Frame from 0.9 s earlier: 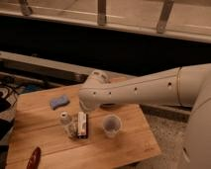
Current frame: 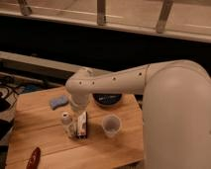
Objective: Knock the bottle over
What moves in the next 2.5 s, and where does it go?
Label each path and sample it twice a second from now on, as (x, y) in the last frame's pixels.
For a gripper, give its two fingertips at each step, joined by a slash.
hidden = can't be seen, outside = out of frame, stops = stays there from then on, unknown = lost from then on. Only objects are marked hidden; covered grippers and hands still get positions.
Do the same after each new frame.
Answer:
clear plastic bottle: (69, 125) (69, 125) (68, 125) (65, 136) (62, 147) (59, 156)
robot's right gripper: (78, 115)/(79, 115) (77, 120)/(78, 119) (81, 119)/(82, 118) (72, 122)/(73, 121) (66, 131)/(67, 130) (69, 128)/(70, 127)

